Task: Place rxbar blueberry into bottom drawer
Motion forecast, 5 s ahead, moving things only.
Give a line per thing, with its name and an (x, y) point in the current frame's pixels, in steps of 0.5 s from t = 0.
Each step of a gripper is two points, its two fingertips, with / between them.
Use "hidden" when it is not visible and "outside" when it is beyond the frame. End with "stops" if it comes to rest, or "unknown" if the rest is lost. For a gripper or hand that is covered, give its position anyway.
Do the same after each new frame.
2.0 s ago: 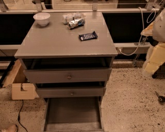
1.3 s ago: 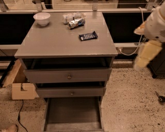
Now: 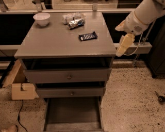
robot gripper with yellow fingers: (118, 55)/(119, 50) (110, 52)/(111, 47) (102, 48)/(103, 43) (95, 45)/(97, 40) (92, 44)/(93, 39) (88, 43)/(89, 38) (83, 43)/(85, 37) (82, 43)/(84, 37) (83, 42)/(84, 37) (85, 40)/(85, 38) (87, 38)/(87, 35)

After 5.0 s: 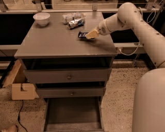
dark blue RXBAR snack bar: (87, 36) (88, 34) (88, 39) (88, 42) (89, 50) (88, 67) (88, 80) (90, 90) (91, 101) (90, 113) (89, 120)
robot gripper with yellow fingers: (87, 38)/(87, 35) (89, 36)/(89, 33) (89, 40)/(92, 35) (90, 44)/(92, 37) (90, 53)/(94, 45) (90, 70)/(94, 62) (89, 83)/(94, 75) (91, 93)/(94, 86) (93, 103)/(95, 96) (91, 115)/(94, 109) (90, 122)/(93, 115)

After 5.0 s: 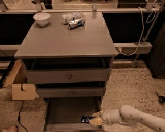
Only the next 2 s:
dark blue RXBAR snack bar: (89, 120) (88, 120) (87, 120) (85, 118) (81, 113)
robot gripper with yellow fingers: (90, 122)/(93, 115) (88, 121)/(91, 115) (87, 121)/(90, 115) (85, 120)/(88, 114) (81, 116)/(84, 110)

